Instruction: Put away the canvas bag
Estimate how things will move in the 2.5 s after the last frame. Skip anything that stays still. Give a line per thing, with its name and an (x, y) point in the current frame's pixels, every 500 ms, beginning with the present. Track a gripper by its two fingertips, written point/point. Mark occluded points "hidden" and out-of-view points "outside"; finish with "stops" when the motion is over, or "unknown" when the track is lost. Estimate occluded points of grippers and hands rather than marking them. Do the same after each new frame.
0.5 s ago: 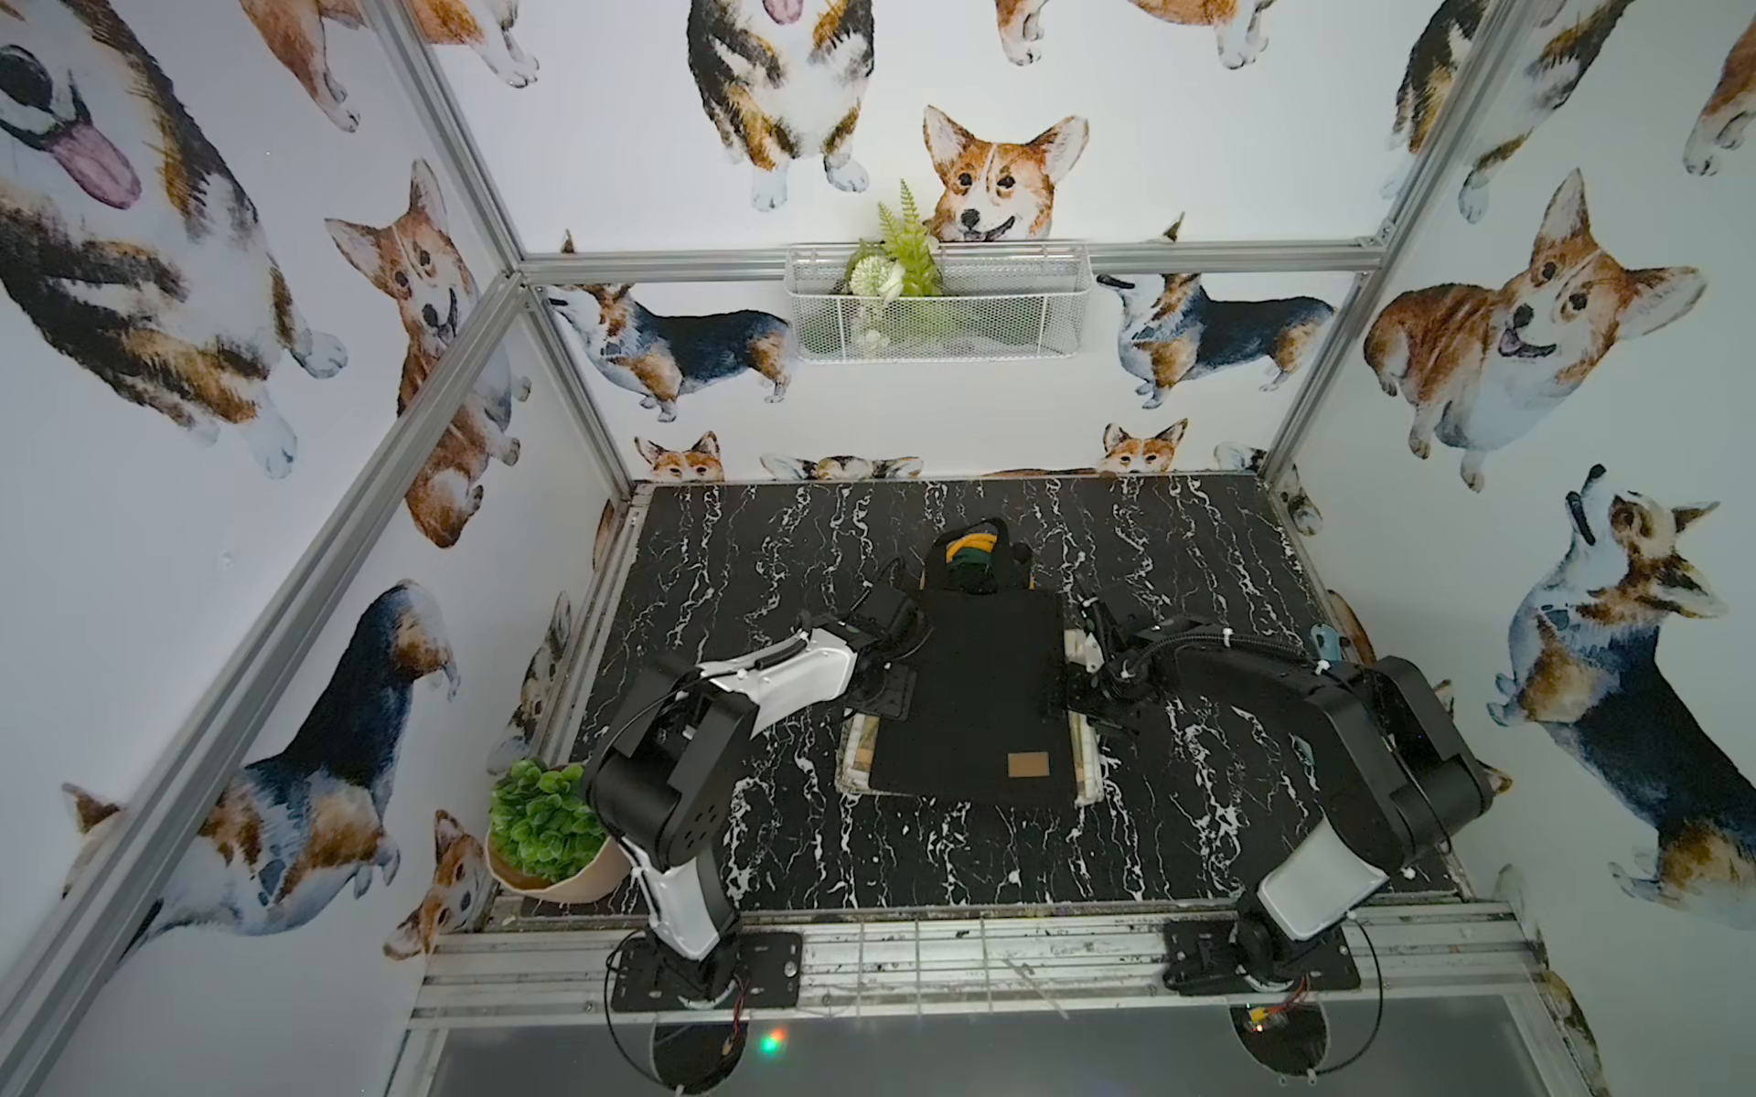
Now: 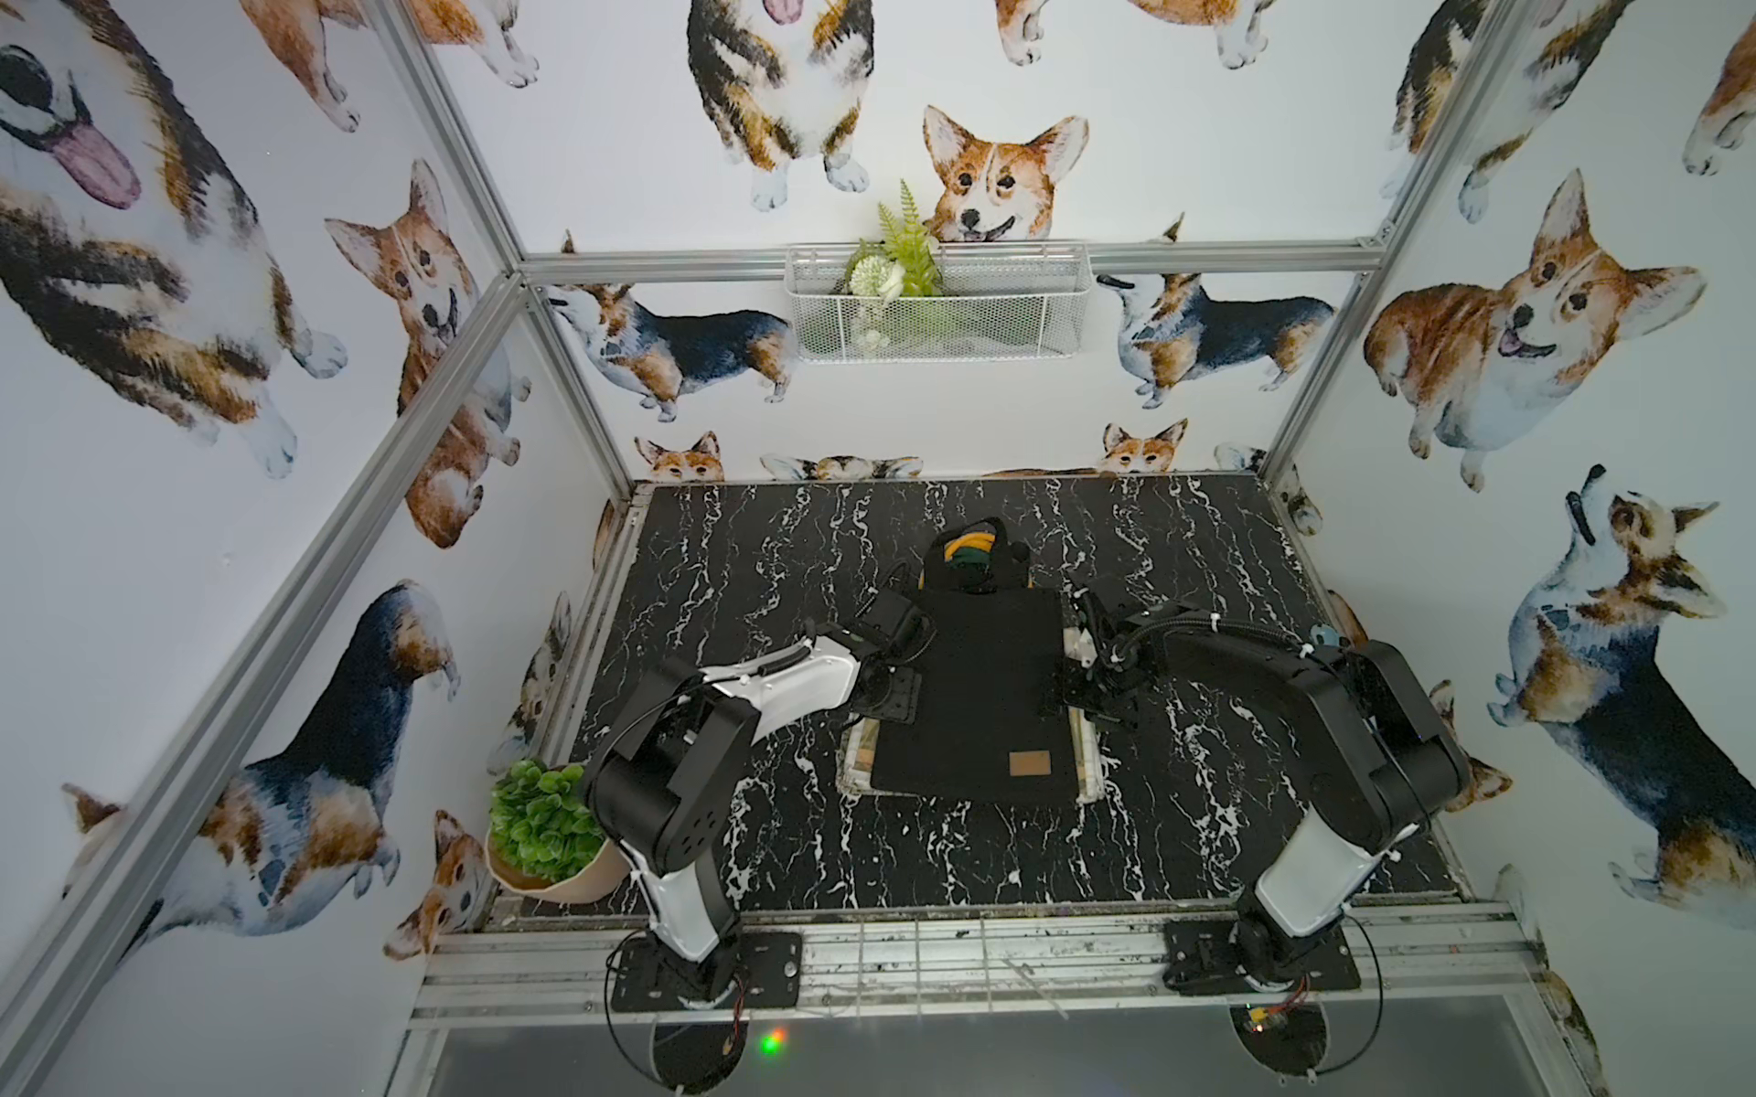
robot's left gripper: (856, 705)/(903, 713) (856, 707)/(903, 713) (838, 695)/(905, 703) (708, 664)/(781, 649) (699, 673)/(768, 665) (707, 618)/(772, 616)
robot's right gripper: (1039, 712)/(1087, 726) (1035, 698)/(1083, 710) (1047, 653)/(1106, 668) (1193, 643)/(1263, 661) (1178, 665)/(1246, 674) (1176, 624)/(1241, 631)

